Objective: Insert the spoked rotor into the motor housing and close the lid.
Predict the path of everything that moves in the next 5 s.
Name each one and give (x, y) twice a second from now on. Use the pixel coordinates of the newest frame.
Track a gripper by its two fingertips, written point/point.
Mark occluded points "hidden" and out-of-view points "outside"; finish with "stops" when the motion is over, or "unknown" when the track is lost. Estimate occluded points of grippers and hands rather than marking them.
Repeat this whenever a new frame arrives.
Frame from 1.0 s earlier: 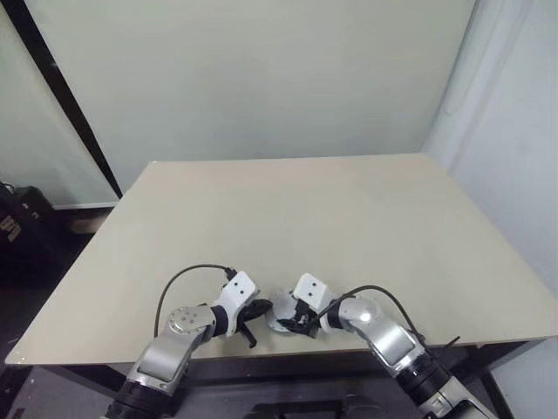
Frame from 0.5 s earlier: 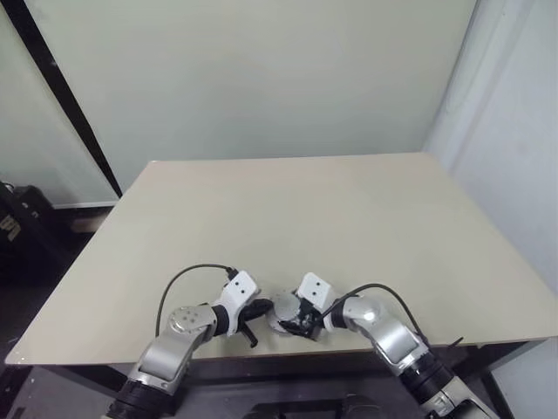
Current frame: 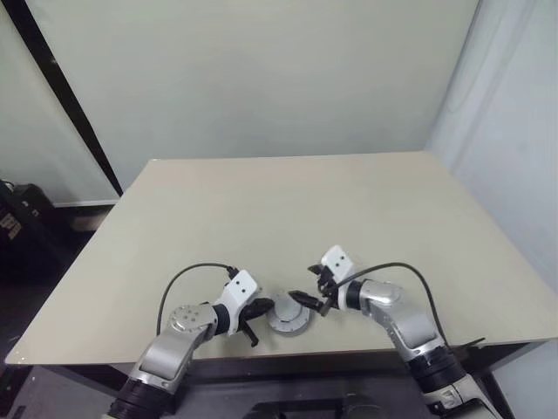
grey round motor housing with lid: (289, 313) (289, 313) (289, 313) (287, 313) (285, 312) (278, 311) (270, 307) (266, 304) (263, 301) (244, 289) (215, 273)
left gripper: (275, 303)/(261, 291) (275, 302)/(261, 290) (276, 302)/(262, 290) (272, 303)/(260, 292) (270, 303)/(258, 293) (263, 295)/(250, 289) (255, 289)/(251, 293) (264, 291)/(261, 298) (265, 289)/(262, 296) (247, 279)/(245, 287) (221, 264)/(218, 273)
right gripper: (288, 292)/(308, 269) (294, 299)/(312, 296) (297, 304)/(313, 317) (299, 305)/(307, 314) (298, 306)/(303, 313) (294, 305)/(298, 312) (287, 303)/(291, 309) (282, 300)/(287, 307) (281, 298)/(285, 305) (282, 298)/(290, 294) (285, 299)/(300, 278)

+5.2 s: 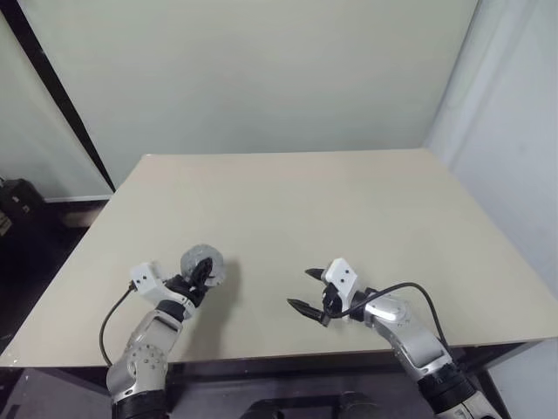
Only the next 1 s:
grey round motor housing with lid: (203, 266) (192, 279) (183, 283)
left gripper: (210, 258)/(208, 267) (197, 269)/(193, 279) (181, 264)/(180, 281)

